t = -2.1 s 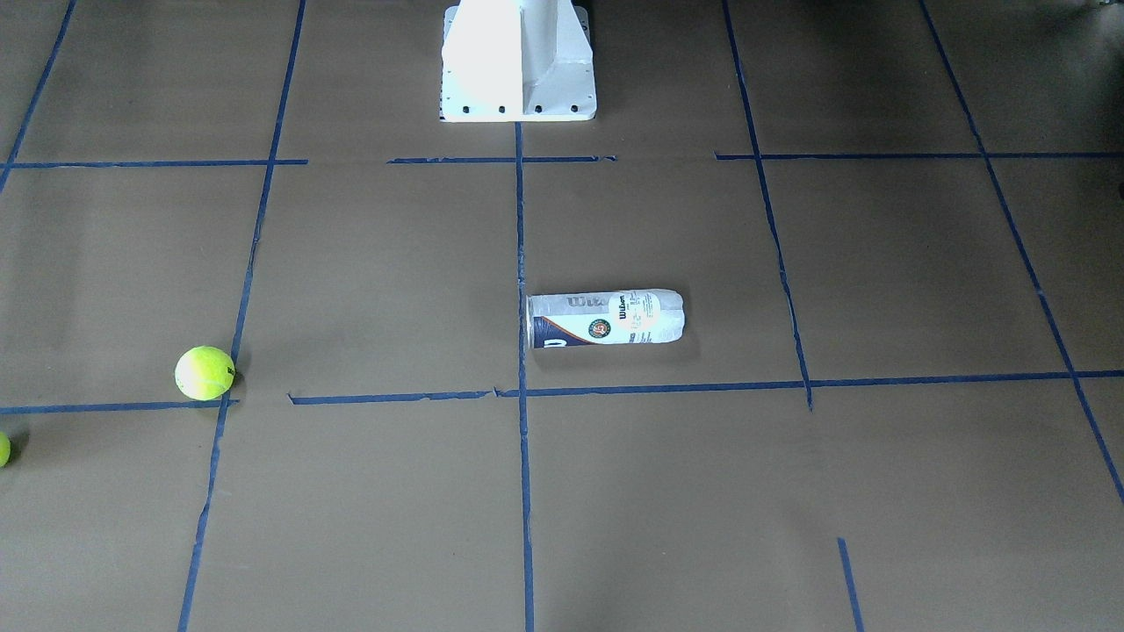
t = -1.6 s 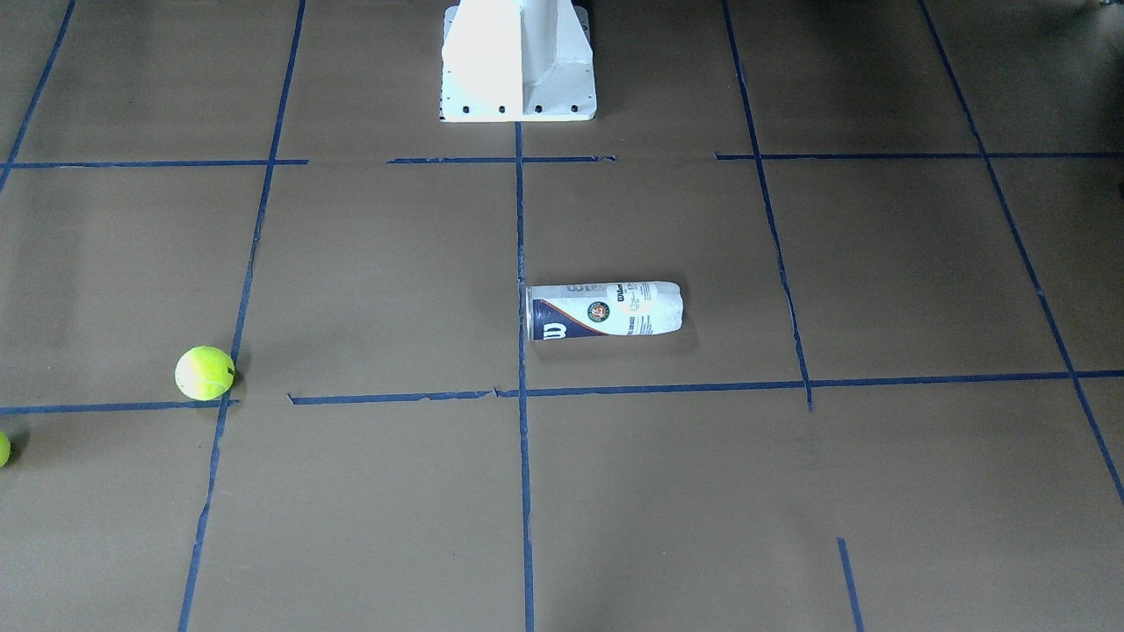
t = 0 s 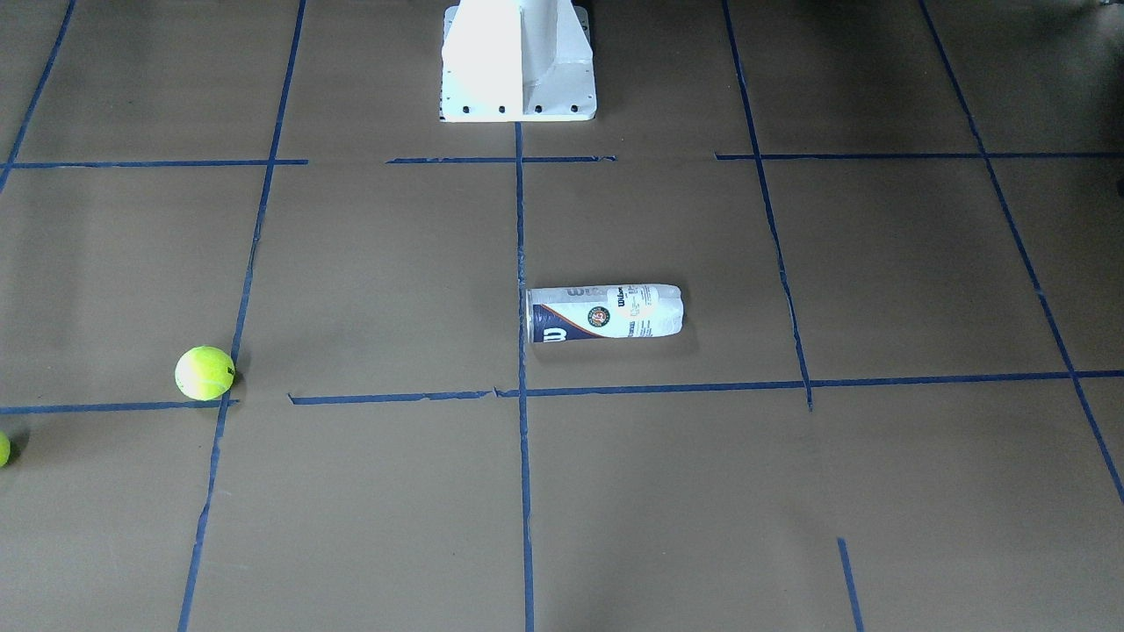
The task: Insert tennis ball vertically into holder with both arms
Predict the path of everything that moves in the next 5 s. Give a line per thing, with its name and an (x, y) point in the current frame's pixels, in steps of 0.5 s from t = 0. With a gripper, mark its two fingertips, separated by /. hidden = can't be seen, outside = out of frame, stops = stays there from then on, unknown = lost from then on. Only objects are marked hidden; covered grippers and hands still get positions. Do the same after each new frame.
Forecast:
white tennis ball can: (606, 312) (606, 312) (606, 312) (606, 312) (606, 312) (606, 312) (606, 312) (606, 312) (606, 313) (606, 315) (573, 305)
robot's left gripper: outside/(1122, 189) outside/(1073, 203) (999, 273)/(942, 232) (798, 304)/(753, 250) (632, 323)/(604, 267) (565, 339)/(551, 283) (546, 330)/(542, 277) (546, 334)/(543, 284) (556, 350)/(552, 302) (563, 351)/(559, 308) (542, 340)/(538, 305)

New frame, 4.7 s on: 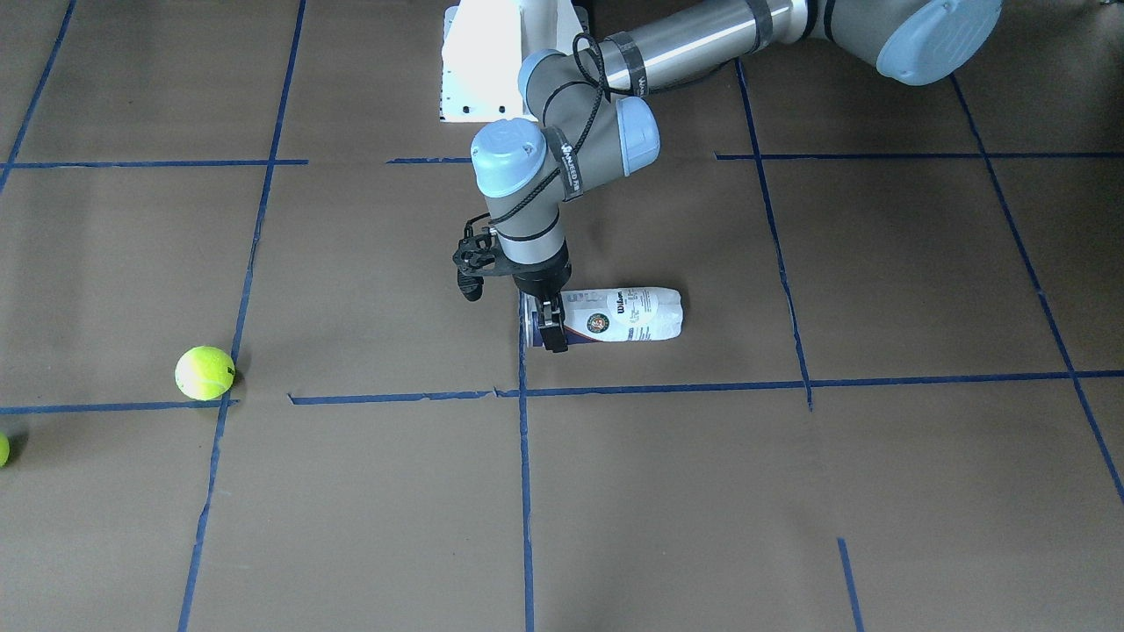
white tennis ball can: (606, 316) (558, 300) (511, 284) (509, 272) (511, 260) (512, 248) stops
robot's left gripper: (561, 350)/(558, 309) (525, 333)/(518, 298) (487, 316)/(458, 281) (506, 280)/(467, 246) (516, 266)/(476, 235) (518, 261)/(479, 232) (522, 260)/(476, 225) stops
robot's right gripper: outside outside outside outside outside (63, 323)/outside (113, 336)/(30, 366) (155, 343)/(74, 372) (213, 345)/(141, 372) (236, 352)/(167, 377) (243, 363)/(175, 389)

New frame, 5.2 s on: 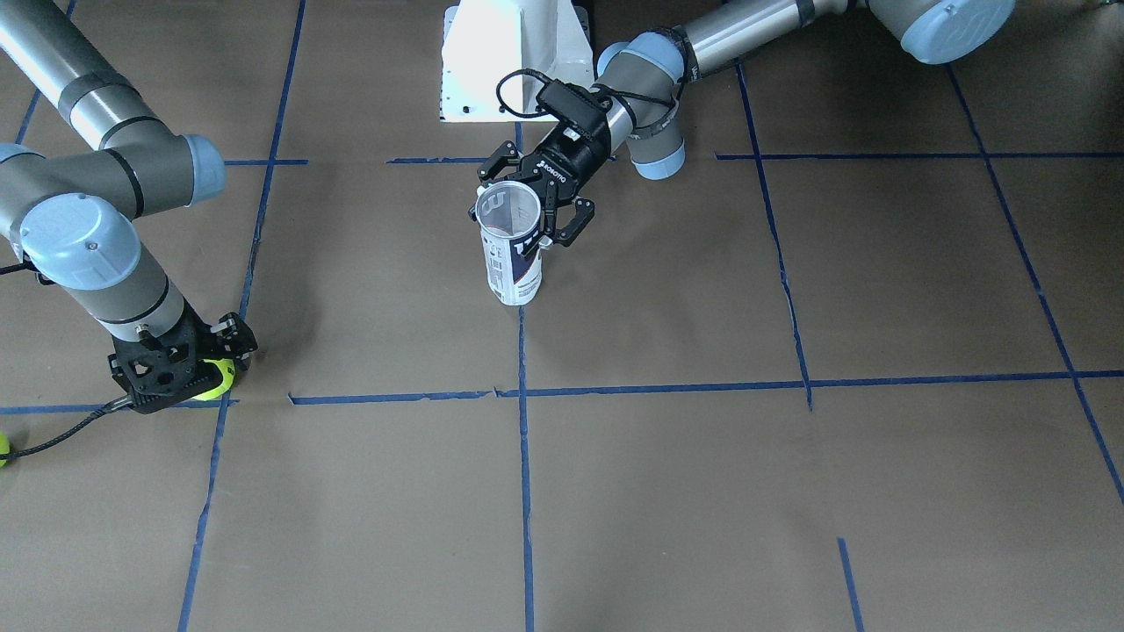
yellow tennis ball: (204, 372) (233, 354) (263, 337) (345, 282) (430, 225) (501, 177) hidden hidden hidden hidden hidden
robot's right gripper: (243, 367)/(177, 393) (240, 375)/(192, 394) (294, 341)/(241, 364) (426, 223)/(371, 247) (524, 170)/(473, 195) (537, 175)/(486, 199) (545, 168)/(473, 202) (462, 220)/(385, 249) (196, 345)/(104, 371) (18, 453)/outside outside

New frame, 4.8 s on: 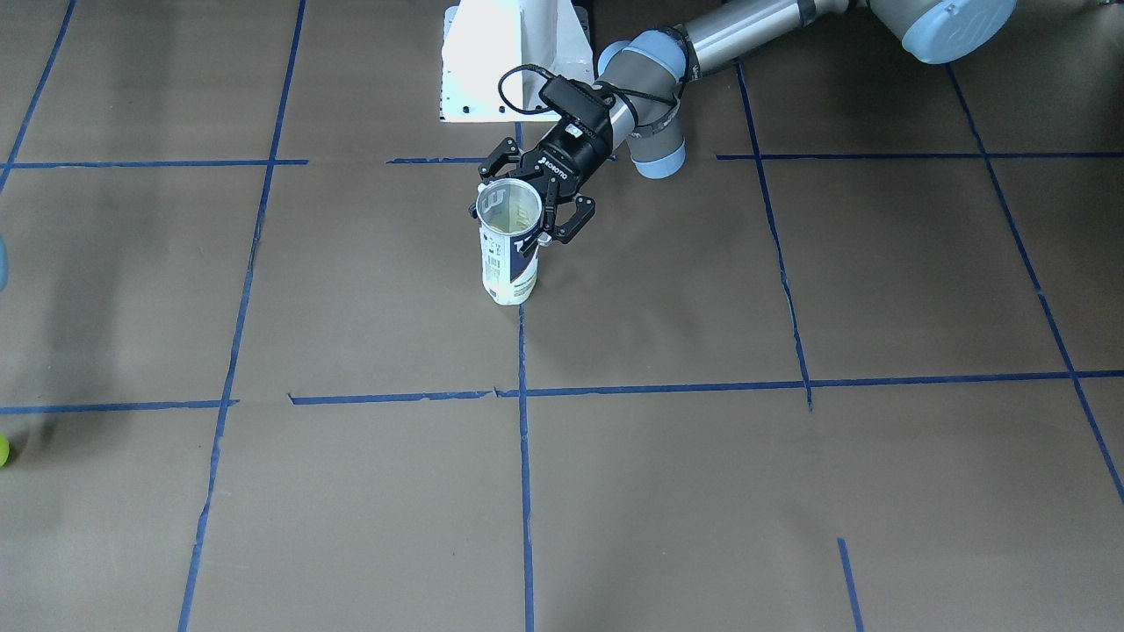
yellow tennis ball: (0, 449) (0, 449) (0, 449) (0, 449) (5, 445) (45, 411) (202, 321) (359, 230) (468, 174) (496, 172) (503, 180)
robot's right gripper: outside (1, 464)/outside (18, 455)/outside (29, 447)/outside (28, 457)/outside (88, 403)/(20, 430) (323, 266)/(262, 287) (450, 202)/(393, 220) (505, 176)/(451, 194) (544, 181)/(490, 198) (545, 190)/(491, 206)

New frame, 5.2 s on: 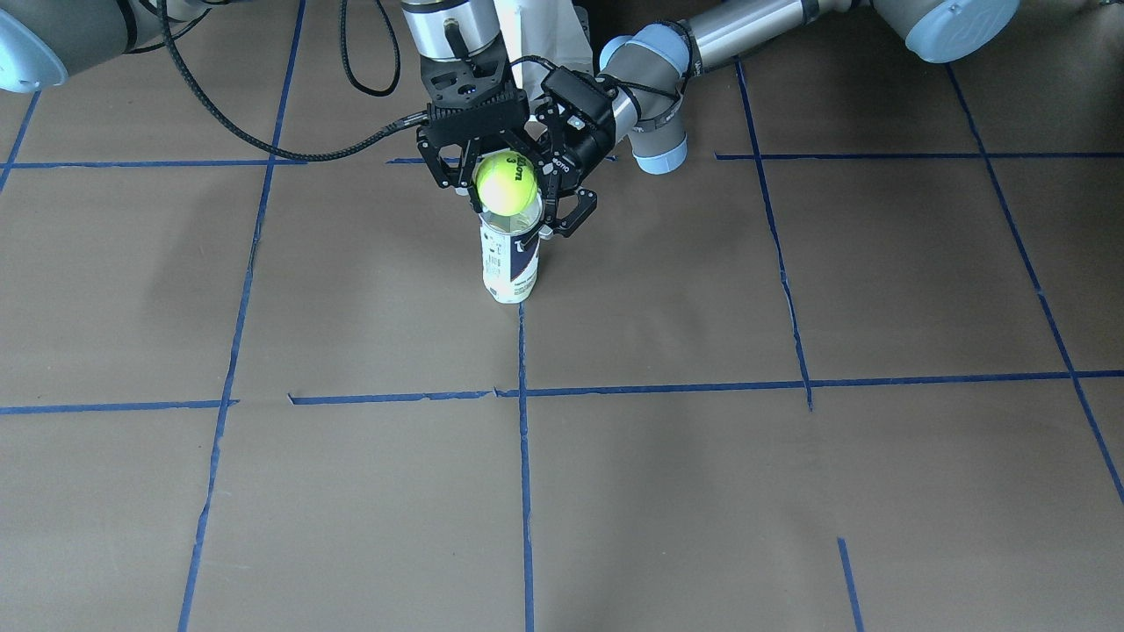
yellow tennis ball: (506, 183) (507, 212) (509, 242) stops
robot's left gripper: (519, 248)/(474, 212) (519, 248)/(474, 212) (520, 244)/(470, 204) (513, 215)/(458, 168) (521, 190)/(454, 137) (643, 289)/(563, 250) (826, 394)/(744, 366) (1012, 394)/(938, 378) outside/(1092, 328) outside outside
robot's right gripper: (544, 190)/(488, 206) (551, 180)/(476, 202) (526, 185)/(448, 208) (413, 219)/(326, 247) (236, 299)/(142, 327) (76, 344)/outside outside outside outside outside outside

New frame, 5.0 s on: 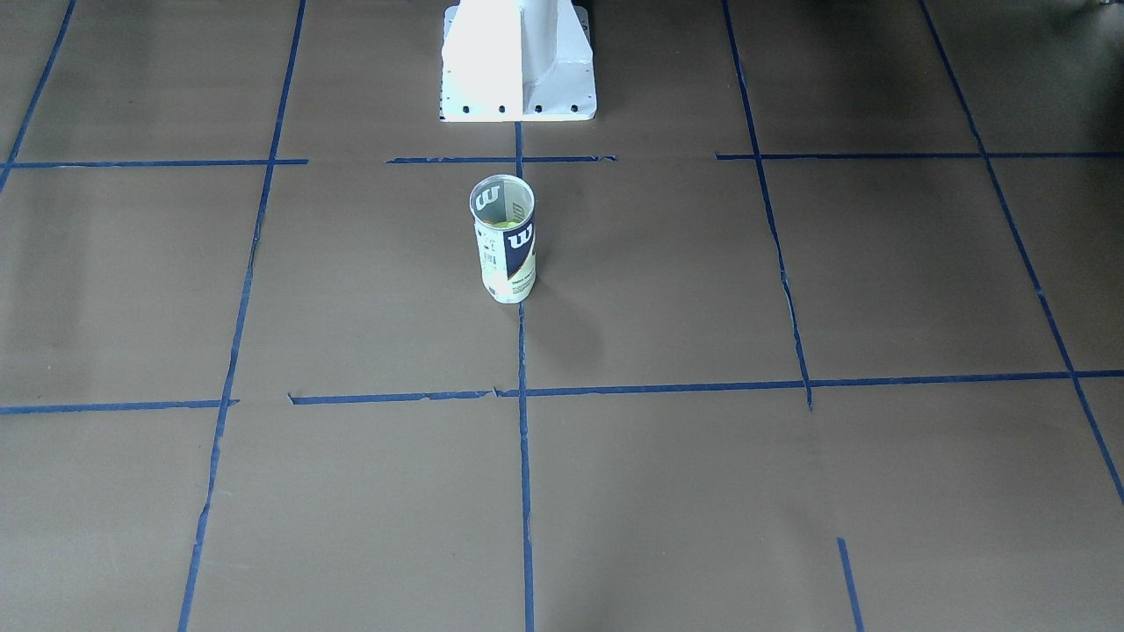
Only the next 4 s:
robot's left gripper: outside outside outside outside/(1087, 190) outside/(1099, 188) outside/(1113, 190) stops

